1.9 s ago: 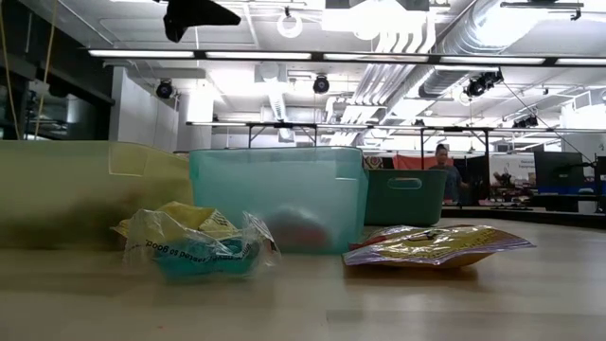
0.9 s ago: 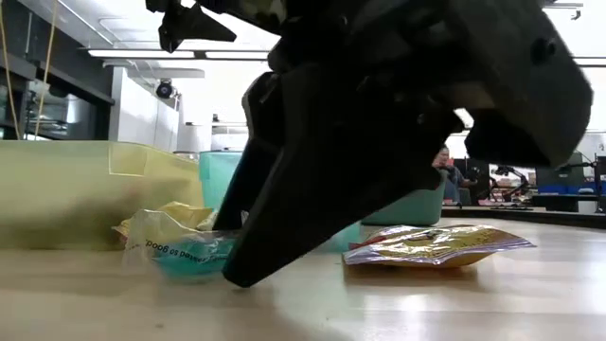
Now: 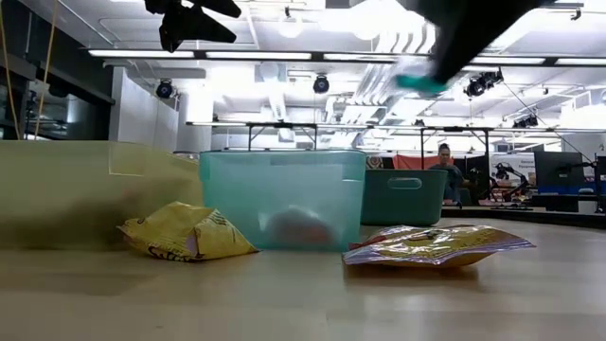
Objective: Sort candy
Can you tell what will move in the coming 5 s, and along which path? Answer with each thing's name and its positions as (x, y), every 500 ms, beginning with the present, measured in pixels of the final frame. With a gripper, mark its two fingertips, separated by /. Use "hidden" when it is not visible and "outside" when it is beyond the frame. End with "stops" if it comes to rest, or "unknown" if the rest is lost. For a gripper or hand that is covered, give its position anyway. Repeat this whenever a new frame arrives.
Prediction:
teal candy in clear wrapper: (418, 79) (428, 1) hidden hidden (276, 75) (278, 99) hidden hidden hidden hidden hidden
robot's left gripper: (235, 38)/(238, 16) (236, 24)/outside outside outside outside outside outside outside outside (228, 0)/(228, 0) (228, 2)/(228, 2)
robot's right gripper: (437, 83)/(437, 83) (439, 4)/(439, 4) outside outside (290, 87)/(290, 87) (288, 100)/(292, 107) (296, 64)/(307, 90) outside/(302, 14) (290, 96)/(302, 107) (336, 197)/(343, 198) (342, 217)/(347, 212)

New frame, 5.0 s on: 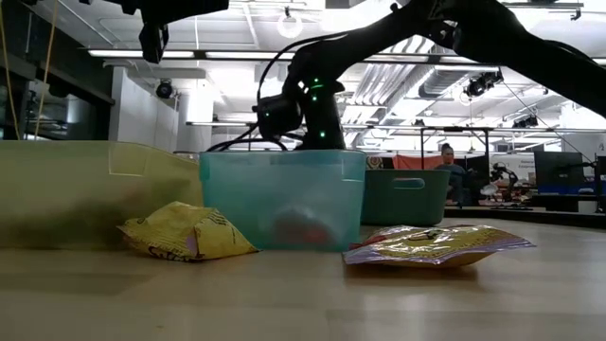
robot's left gripper: (228, 2)/(228, 2) (227, 5)/(227, 5) (225, 6)/(225, 6) (222, 0)/outside outside outside outside outside outside outside outside
robot's right gripper: (342, 217)/(347, 212) (345, 214)/(346, 213) (295, 132)/(295, 132) (299, 14)/(299, 14) outside (312, 8)/(312, 8) (310, 6)/(310, 16) outside (470, 65)/(449, 100) (440, 202)/(419, 205) (434, 239)/(422, 234)

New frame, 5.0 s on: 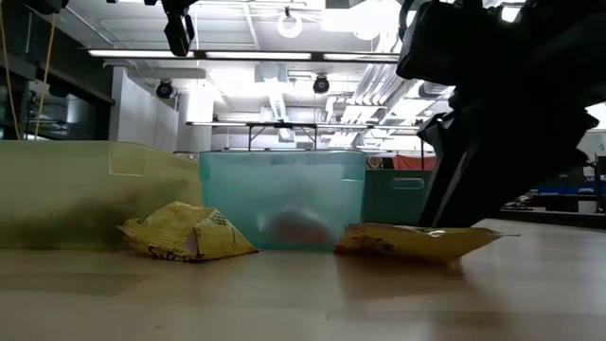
yellow candy packet: (398, 238) (391, 210) (356, 67) (323, 8) (347, 66) (378, 124) (381, 131) hidden hidden hidden hidden
robot's left gripper: outside outside outside outside outside outside outside outside outside (240, 2)/(240, 1) (263, 71)/(269, 63)
robot's right gripper: (434, 239)/(422, 234) (431, 212)/(431, 212) (425, 10)/(425, 10) outside (364, 38)/(364, 38) (388, 104)/(388, 104) (386, 109)/(388, 109) (369, 78)/(376, 96) outside (459, 88)/(427, 124) (451, 71)/(429, 114)

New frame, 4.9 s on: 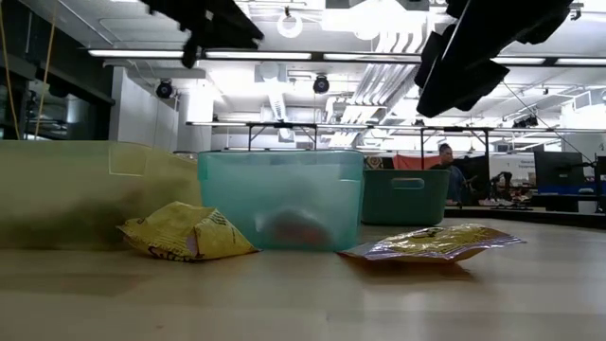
robot's left gripper: (258, 46)/(262, 39) (260, 168)/(275, 164) (262, 211)/(279, 209) (275, 203)/(276, 203) (269, 156)/(269, 156) (236, 200)/(237, 200) (237, 198)/(248, 195) (247, 202)/(248, 201) (242, 174)/(242, 174) (231, 202)/(237, 201) (235, 201)/(244, 199)
robot's right gripper: (451, 72)/(426, 114) (445, 65)/(432, 113) (426, 71)/(422, 116) (424, 72)/(418, 116) (426, 73)/(418, 115) (422, 67)/(414, 111) (414, 54)/(407, 102) stops

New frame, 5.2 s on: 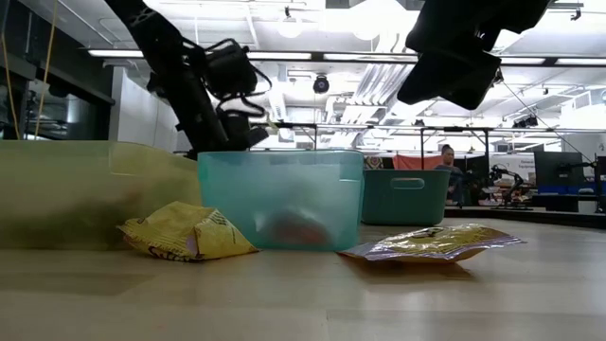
yellow packet with purple edges: (433, 243) (433, 243) (433, 243) (433, 243) (433, 243) (433, 243) (433, 243) (424, 251) (481, 173) (407, 98) (344, 56)
robot's left gripper: (240, 197)/(241, 197) (304, 104)/(304, 104) (366, 141)/(366, 141) (363, 142)/(373, 134) (312, 10)/outside outside outside stops
robot's right gripper: (413, 53)/(405, 101) (391, 58)/(387, 101) (368, 25)/(368, 77) (372, 14)/(370, 71) outside/(407, 64) (489, 73)/(453, 114) (458, 123)/(423, 138) (461, 265)/(426, 254) (518, 178)/(514, 179) (460, 93)/(460, 93) (333, 65)/(334, 65)

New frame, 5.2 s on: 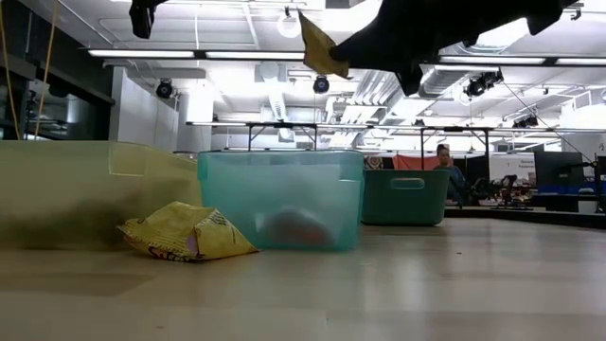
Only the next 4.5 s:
yellow packet with purple edges: (322, 48) (359, 50) hidden hidden hidden hidden hidden hidden hidden hidden
yellow and pink candy packet: hidden hidden hidden hidden hidden hidden hidden hidden (296, 74) (325, 38)
robot's right gripper: (332, 61)/(332, 61) (361, 58)/(362, 58) (393, 154)/(398, 156) (358, 113)/(373, 125) (273, 77)/(289, 93) (255, 178)/(276, 184) (257, 221)/(275, 220) (278, 132)/(278, 132) (307, 60)/(307, 60) (349, 45)/(349, 45)

